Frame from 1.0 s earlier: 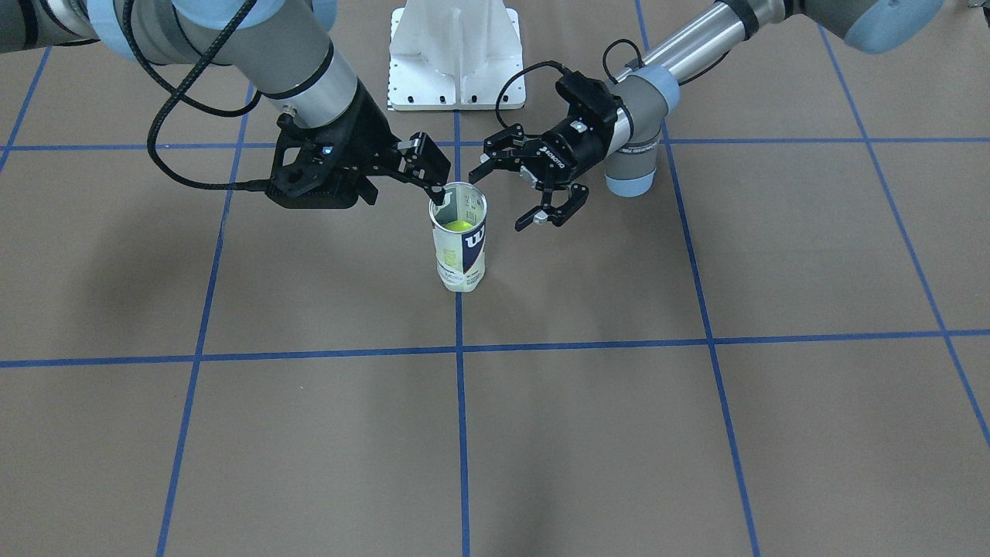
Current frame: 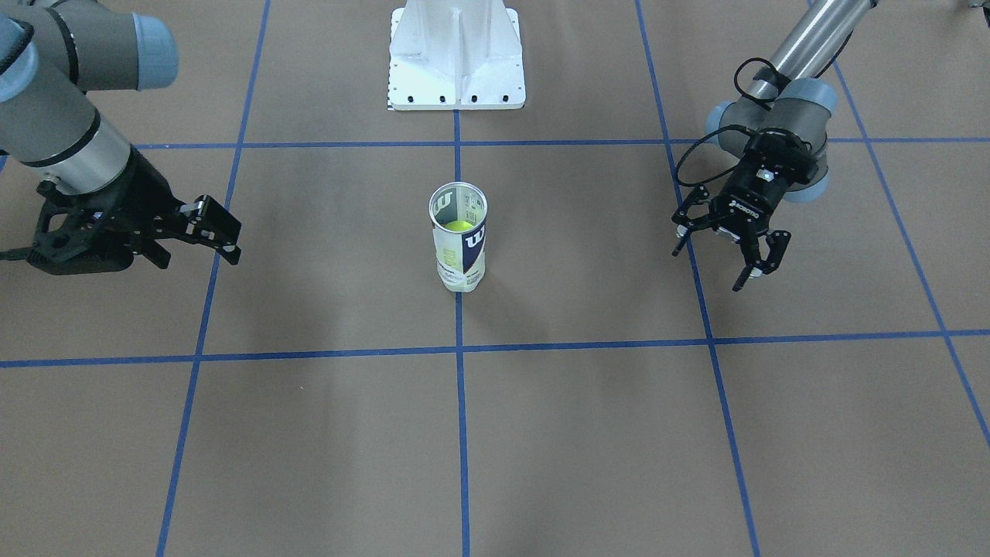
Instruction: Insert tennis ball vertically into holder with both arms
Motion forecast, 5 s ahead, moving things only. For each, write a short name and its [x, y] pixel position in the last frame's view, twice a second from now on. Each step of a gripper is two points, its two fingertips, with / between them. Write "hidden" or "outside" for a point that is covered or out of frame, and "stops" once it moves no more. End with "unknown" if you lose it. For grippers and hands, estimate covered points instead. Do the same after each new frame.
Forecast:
robot's left gripper: [733, 290]/[677, 257] [836, 335]/[770, 314] [935, 359]/[870, 347] outside/[944, 332] outside outside outside outside outside outside outside
robot's right gripper: [234, 261]/[170, 265] [157, 281]/[87, 289] [89, 307]/[13, 316] outside outside outside outside outside outside stops

